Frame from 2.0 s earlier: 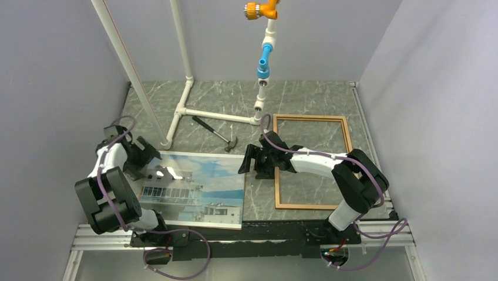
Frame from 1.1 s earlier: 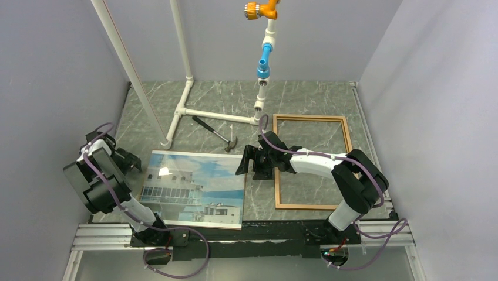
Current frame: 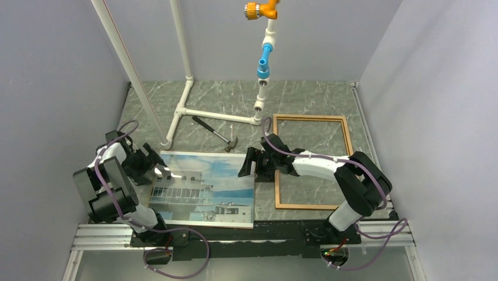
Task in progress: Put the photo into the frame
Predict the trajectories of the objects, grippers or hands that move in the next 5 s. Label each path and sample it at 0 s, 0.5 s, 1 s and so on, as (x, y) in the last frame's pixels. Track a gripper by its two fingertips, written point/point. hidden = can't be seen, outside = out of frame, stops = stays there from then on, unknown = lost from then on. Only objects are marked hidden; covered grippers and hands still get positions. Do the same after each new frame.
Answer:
robot's left gripper: (152, 182)/(166, 166) (155, 178)/(173, 166) (161, 178)/(179, 167) (152, 183)/(170, 170) (158, 180)/(176, 169) (157, 179)/(178, 171) (164, 181)/(185, 173) (162, 183)/(181, 171) (152, 183)/(161, 171) (152, 179)/(158, 171) (161, 176)/(164, 173)
robot's right gripper: (239, 175)/(255, 180) (242, 176)/(259, 180) (248, 174)/(262, 180) (247, 173)/(261, 180) (246, 173)/(259, 179) (250, 172)/(260, 177) (250, 173)/(261, 177) (251, 177)/(263, 181) stops

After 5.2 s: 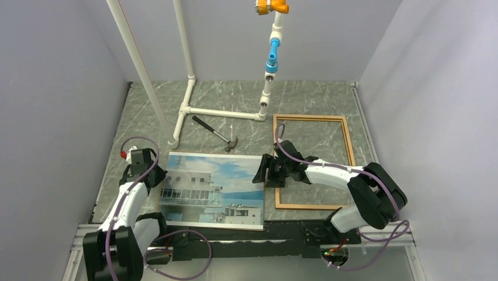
clear plastic sheet: (213, 190) (214, 190) (222, 191) (233, 191) (242, 192) (246, 193) (247, 194) (247, 194) (247, 194) (244, 196) (243, 197)
robot's left gripper: (164, 176)/(164, 176) (166, 176)/(166, 176) (180, 182)/(180, 182) (194, 186)/(194, 186) (201, 181)/(201, 181) (195, 175)/(210, 172) (198, 208)/(215, 204) (224, 222)/(241, 228) (225, 233)/(241, 239) stops
robot's right gripper: (253, 181)/(264, 185) (259, 183)/(266, 186) (257, 177)/(263, 180) (276, 181)/(290, 187) (288, 172)/(309, 179) (269, 156)/(288, 154) (254, 154)/(270, 152) (252, 155)/(267, 152) (251, 161)/(267, 158) (251, 166)/(265, 163) (258, 166)/(267, 167)

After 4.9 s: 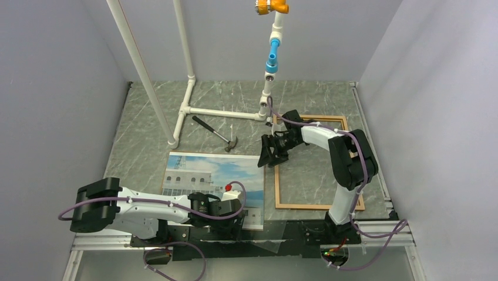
clear plastic sheet: (243, 197) (242, 197) (241, 197) (241, 197) (241, 197) (240, 196) (238, 194) (253, 182) (261, 176) (263, 175) (264, 173)
robot's left gripper: (224, 235)/(240, 239) (224, 235)/(240, 239) (224, 235)/(240, 239) (224, 235)/(240, 239) (224, 235)/(239, 239) (223, 234)/(239, 239) (219, 226)/(235, 231) (224, 207)/(241, 211) (220, 202)/(238, 204) (218, 198)/(236, 196) (220, 195)/(238, 194)
robot's right gripper: (258, 166)/(268, 166) (256, 166)/(265, 169) (253, 171)/(267, 169) (254, 174)/(269, 171) (256, 169)/(266, 169) (256, 177)/(261, 177) (260, 172)/(260, 172) (282, 173)/(283, 173) (293, 166)/(298, 168) (294, 168)/(313, 178) (299, 158)/(312, 169)

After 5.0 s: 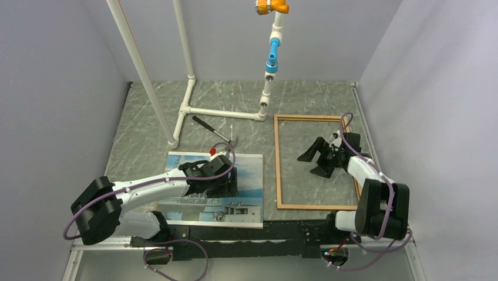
clear plastic sheet: (265, 172) (265, 172) (267, 170) (269, 168) (274, 164) (289, 156) (303, 151) (307, 152) (307, 153) (307, 157) (306, 161)
robot's left gripper: (220, 196)/(238, 195) (221, 195)/(238, 194) (227, 193)/(242, 191) (225, 194)/(240, 192) (221, 195)/(236, 194) (230, 184)/(247, 186) (252, 178)/(272, 180) (257, 175)/(276, 176) (262, 175)/(279, 176) (265, 175)/(278, 176) (260, 181)/(277, 180)
robot's right gripper: (298, 159)/(310, 170) (291, 165)/(295, 172) (287, 169)/(289, 171) (287, 160)/(294, 167) (294, 159)/(294, 159) (312, 144)/(312, 144) (330, 143)/(330, 143) (331, 151)/(331, 152) (330, 152)/(330, 153) (326, 157)/(326, 157) (324, 162)/(324, 162)

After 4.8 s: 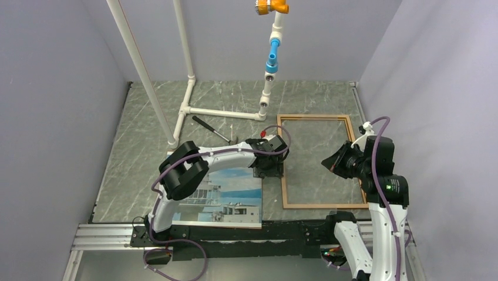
photo of building and sky: (210, 189) (207, 189) (207, 189) (207, 189) (207, 189) (205, 189) (202, 188) (195, 187) (189, 187) stops
wooden picture frame: (321, 160) (321, 160) (319, 160) (313, 163) (305, 167) (300, 168) (296, 168) stops
clear plastic sheet: (305, 161) (308, 161) (314, 163) (314, 163) (309, 160) (302, 155) (297, 149) (292, 144) (287, 144) (284, 149) (282, 153)
robot's left gripper: (264, 178)/(280, 177) (273, 170)/(291, 169) (279, 170)/(288, 170) (275, 172)/(276, 172) (267, 178)/(268, 178) (259, 180)/(259, 180) (255, 178)/(255, 178) (243, 177)/(257, 177) (245, 156)/(262, 156) (242, 146)/(258, 145) (238, 160)/(249, 159)
robot's right gripper: (323, 162)/(323, 162) (328, 160)/(328, 160) (339, 162)/(340, 162) (337, 162)/(338, 162) (333, 161)/(333, 161) (326, 154)/(326, 154) (320, 145)/(320, 145) (317, 139)/(317, 139) (312, 139)/(312, 139) (308, 147)/(308, 147) (306, 148)/(307, 149)

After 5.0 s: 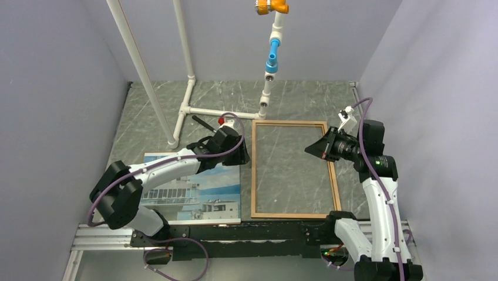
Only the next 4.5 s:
robot's left gripper: (238, 160)/(249, 159) (239, 169)/(248, 168) (245, 171)/(253, 170) stops

